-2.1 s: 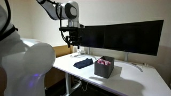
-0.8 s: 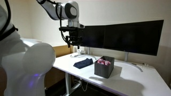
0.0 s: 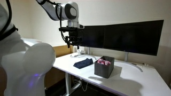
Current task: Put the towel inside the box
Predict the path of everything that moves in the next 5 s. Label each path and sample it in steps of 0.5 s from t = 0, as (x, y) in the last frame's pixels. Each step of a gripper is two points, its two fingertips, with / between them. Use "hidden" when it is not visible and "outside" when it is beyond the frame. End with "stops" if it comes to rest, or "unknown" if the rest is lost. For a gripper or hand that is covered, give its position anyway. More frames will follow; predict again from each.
gripper: (78, 49)/(70, 48) (78, 51)/(69, 50) (78, 51)/(70, 50) (80, 49)/(73, 48) (82, 48)/(75, 47) (84, 46)/(77, 45) (84, 46)/(78, 46) (84, 51)/(78, 50) (85, 54)/(78, 53) (84, 55)/(78, 54) (82, 57)/(76, 56)

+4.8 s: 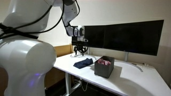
gripper: (83, 56)/(77, 55) (82, 58)/(76, 57) (82, 59)/(76, 58) (84, 55)/(78, 54) (85, 52)/(79, 51) (85, 52)/(79, 51) (85, 52)/(79, 51) (85, 52)/(79, 51) (85, 52)/(79, 51) (83, 52)/(77, 51) (82, 53)/(76, 53)

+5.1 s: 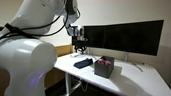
gripper: (82, 54)/(77, 53) (86, 55)/(80, 54) (86, 57)/(80, 56) (86, 60)/(80, 59) (86, 63)/(80, 61) (86, 64)/(80, 62) (86, 65)/(81, 64) (87, 65)/(81, 63) (86, 65)/(82, 64) (85, 64)/(84, 64) (85, 64)/(84, 64)

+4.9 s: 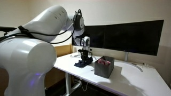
dark blue towel: (84, 62) (84, 62) (84, 61) (85, 61) (85, 59) (85, 58) (85, 57) (85, 55) (86, 53) (86, 51) (86, 50)
gripper: (85, 64)/(84, 64) (85, 63)/(84, 63) (85, 62)/(85, 62) (85, 61)/(85, 61) (85, 59)/(85, 59) (86, 57)/(85, 57) (86, 55)/(85, 55) (86, 54)/(85, 54) (86, 52)/(86, 52) (86, 49)/(86, 49) (86, 49)/(86, 49)

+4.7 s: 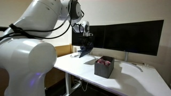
dark blue towel: (86, 50) (86, 50) (86, 50) (86, 50) (85, 50) (85, 50) (84, 50) (85, 50) (90, 50) (96, 51) (99, 51)
gripper: (87, 49)/(86, 49) (86, 49)/(86, 49) (86, 49)/(86, 49) (86, 49)/(86, 49) (86, 49)/(86, 49) (86, 49)/(85, 49) (84, 49)/(84, 49) (85, 49)/(85, 49) (90, 49)/(89, 49) (97, 49)/(96, 49) (99, 49)/(98, 49)

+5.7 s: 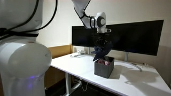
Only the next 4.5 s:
dark blue towel: (102, 51) (103, 51) (104, 52) (104, 53) (104, 55) (105, 58) (107, 60) (110, 63) (111, 65) (111, 65)
dark grey fabric box: (104, 67) (104, 67) (104, 67) (104, 67) (104, 67) (104, 67) (105, 69) (109, 73) (110, 75) (110, 75)
gripper: (102, 50)/(102, 50) (103, 50)/(103, 50) (104, 50)/(104, 50) (104, 52)/(103, 52) (104, 55)/(104, 55) (105, 59)/(104, 58) (107, 64)/(106, 64) (114, 72)/(111, 70) stops

